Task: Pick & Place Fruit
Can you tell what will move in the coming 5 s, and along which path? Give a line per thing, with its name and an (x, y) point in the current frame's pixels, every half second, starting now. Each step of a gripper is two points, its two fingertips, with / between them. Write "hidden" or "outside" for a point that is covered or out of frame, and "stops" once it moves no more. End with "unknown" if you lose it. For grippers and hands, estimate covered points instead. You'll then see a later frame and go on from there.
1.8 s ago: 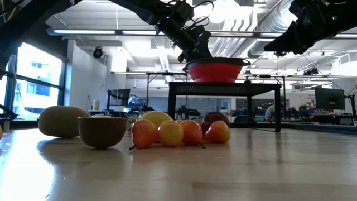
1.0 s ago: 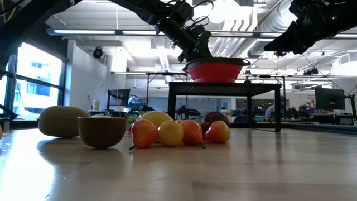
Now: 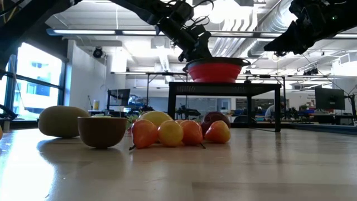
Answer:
robot's left gripper: (207, 65)/(213, 63) (208, 65)/(214, 62) (208, 65)/(214, 63) (207, 66)/(215, 62) (206, 66)/(215, 62) (207, 66)/(217, 61) (209, 66)/(218, 59) (210, 65)/(219, 58) (211, 56)/(219, 48) (214, 55)/(221, 46) (216, 52)/(224, 43)

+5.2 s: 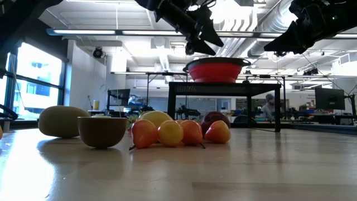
robot's left gripper: (215, 54)/(223, 46) (216, 61)/(223, 52) (191, 47)/(196, 38) (170, 30)/(169, 18) (152, 43)/(142, 31) (151, 44)/(142, 33) (151, 45)/(141, 34) (151, 44)/(142, 34) (151, 45)/(142, 33) (150, 47)/(144, 30) (151, 32)/(148, 12)

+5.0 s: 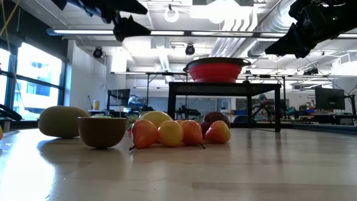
robot's left gripper: (151, 32)/(148, 12) (146, 26)/(144, 4) (146, 23)/outside (138, 41)/(143, 22) (122, 58)/(130, 46) (113, 71)/(118, 67) (105, 90)/(110, 88) (93, 100)/(105, 96) (93, 104)/(106, 102) (90, 124)/(103, 124) (88, 127)/(101, 126)

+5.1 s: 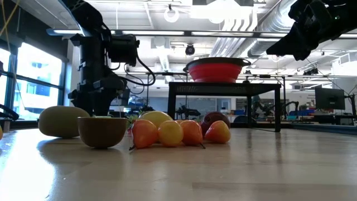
halved kiwi: (100, 125) hidden hidden hidden hidden hidden hidden hidden (121, 118) (143, 87) (164, 55)
robot's left gripper: (88, 127)/(101, 126) (91, 126)/(100, 126) (91, 126)/(100, 126) (91, 126)/(100, 126) (91, 126)/(100, 126) (92, 126)/(102, 126) (98, 126)/(107, 125) (99, 126)/(109, 124) (121, 121)/(131, 118) (129, 116)/(139, 112) (174, 64)/(181, 55)

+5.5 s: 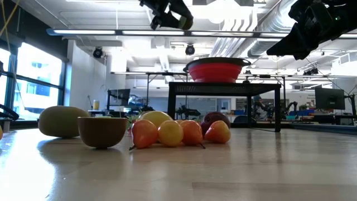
halved kiwi: (186, 23) (185, 24) (184, 25) (184, 26) (185, 24) (194, 31) (203, 41) (211, 51) hidden hidden hidden
robot's left gripper: (186, 28)/(193, 19) (186, 28)/(193, 19) (184, 31)/(191, 22) (183, 32)/(191, 23) (185, 30)/(192, 21) (194, 33)/(202, 24) (210, 37)/(219, 29) (208, 58)/(218, 53) (205, 67)/(215, 62) (207, 67)/(217, 63) (208, 66)/(218, 61)

